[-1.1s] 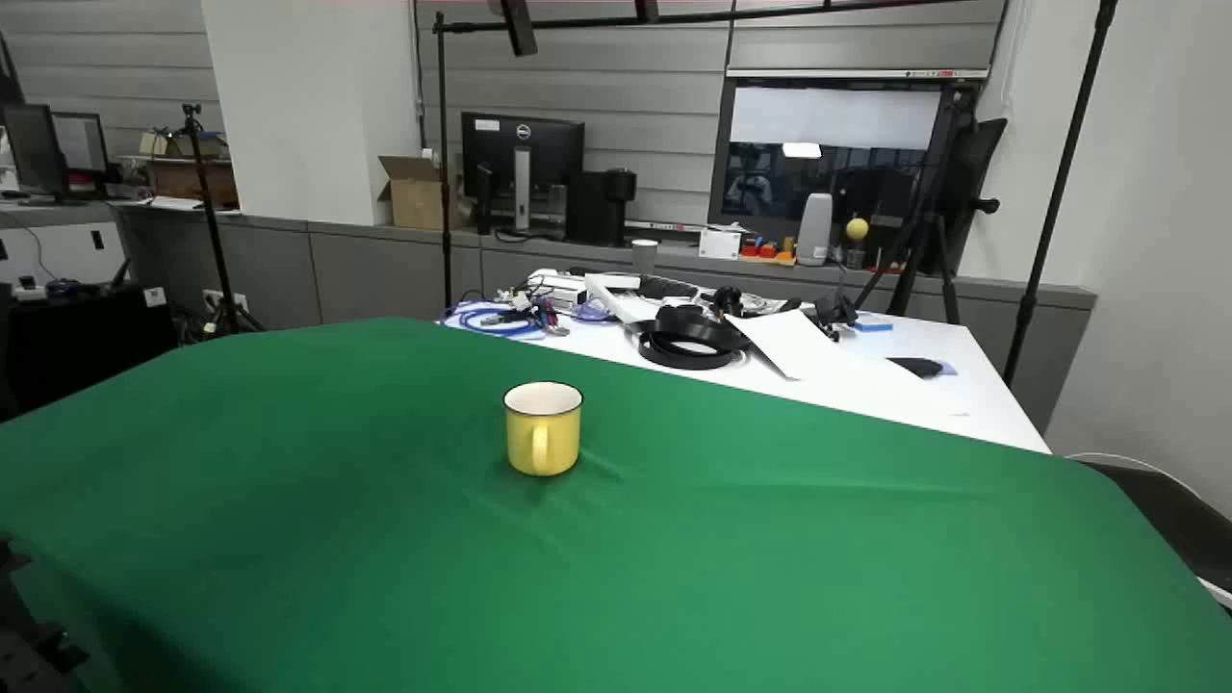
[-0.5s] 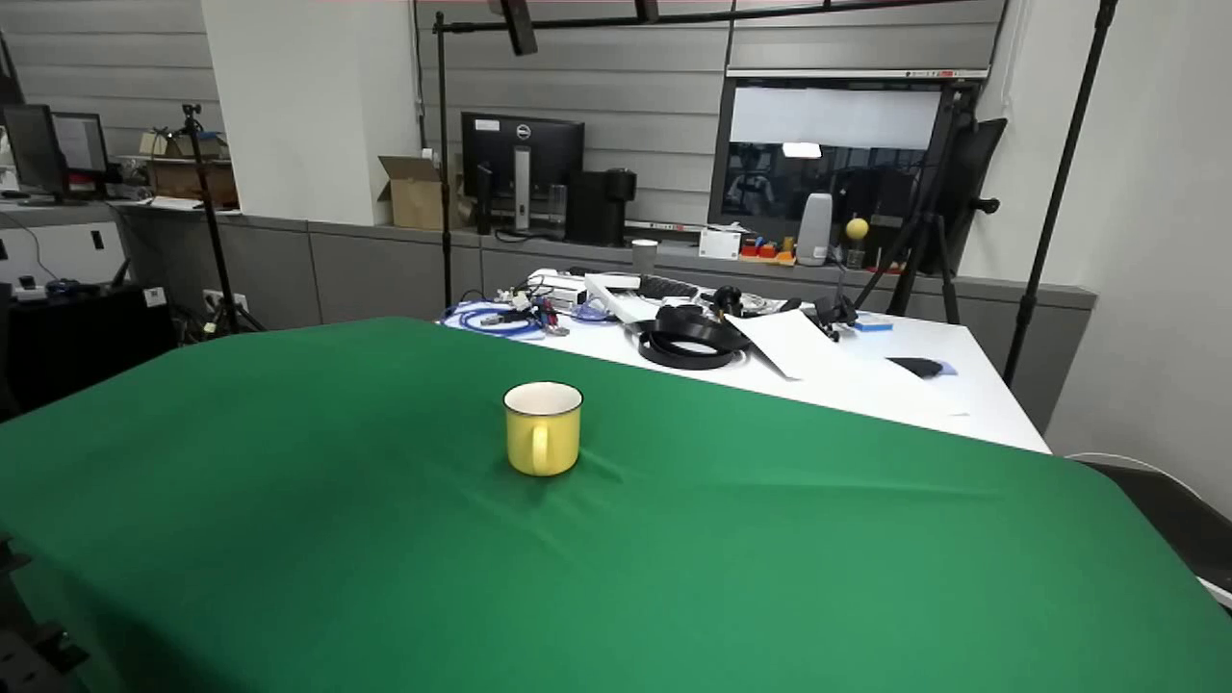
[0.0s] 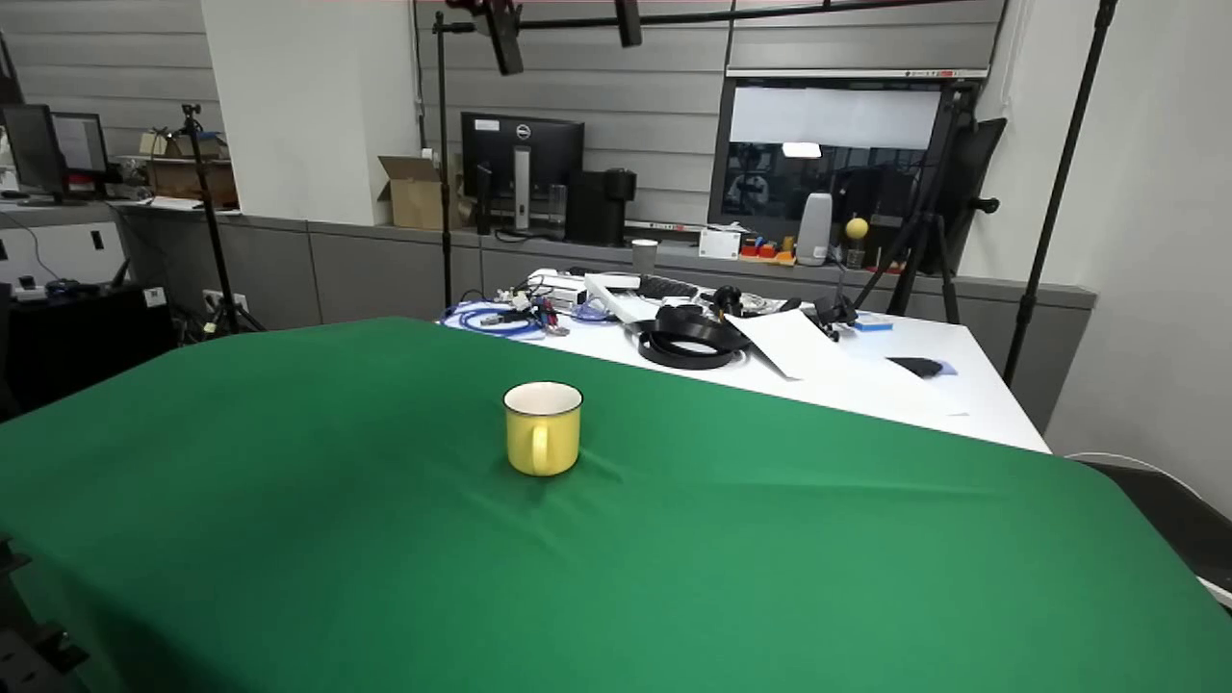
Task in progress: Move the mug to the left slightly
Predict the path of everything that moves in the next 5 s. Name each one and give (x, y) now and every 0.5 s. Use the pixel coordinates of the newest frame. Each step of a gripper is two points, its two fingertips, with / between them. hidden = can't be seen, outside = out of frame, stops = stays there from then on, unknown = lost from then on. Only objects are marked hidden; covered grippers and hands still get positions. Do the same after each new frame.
yellow mug: (543, 427) (543, 427) (543, 427) (543, 427) (543, 427) (543, 427) (543, 427) (543, 427) (546, 427) (567, 423) (533, 416)
black robot gripper: (512, 73)/(631, 46) (409, 185)/(507, 176) (400, 204)/(495, 200) (421, 279)/(516, 273) (435, 346)/(527, 341) (441, 391)/(531, 385) (445, 414)/(525, 410) (474, 413)/(545, 409) (508, 421)/(541, 416) (527, 419)/(537, 417) (491, 410)/(500, 408)

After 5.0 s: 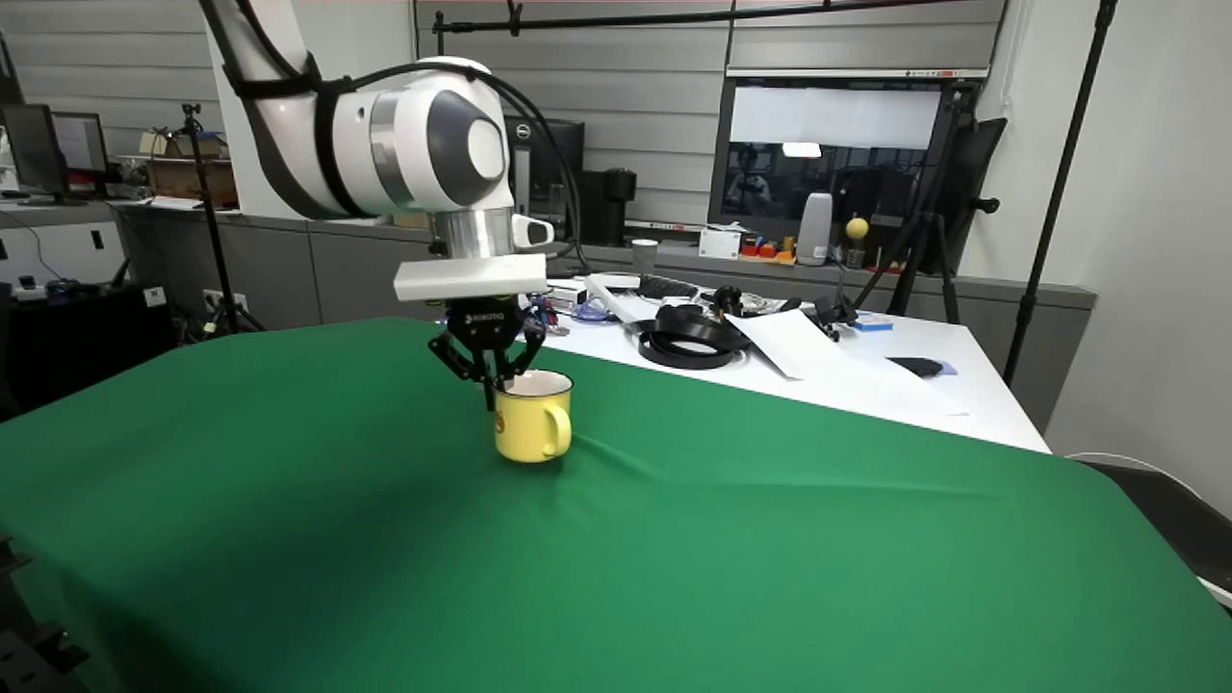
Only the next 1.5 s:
yellow mug: (533, 416) (487, 413) (468, 422) (464, 435)
black robot gripper: (491, 410)/(500, 408) (443, 409)/(453, 407) (418, 411)/(452, 406) (404, 414)/(474, 406)

